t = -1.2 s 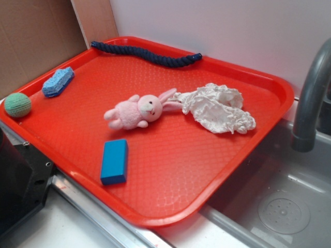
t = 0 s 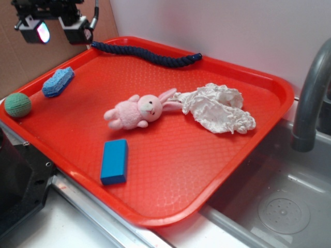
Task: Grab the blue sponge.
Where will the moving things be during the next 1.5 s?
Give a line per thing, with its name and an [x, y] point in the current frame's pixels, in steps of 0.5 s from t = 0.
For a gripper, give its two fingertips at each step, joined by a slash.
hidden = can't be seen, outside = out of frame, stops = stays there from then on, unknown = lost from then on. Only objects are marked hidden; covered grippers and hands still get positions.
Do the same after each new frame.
blue sponge: [58, 82] [58, 82] [62, 81] [65, 86]
robot's right gripper: [46, 43]/[81, 43] [37, 76]/[73, 72] [44, 84]/[77, 83] [61, 93]/[82, 92]

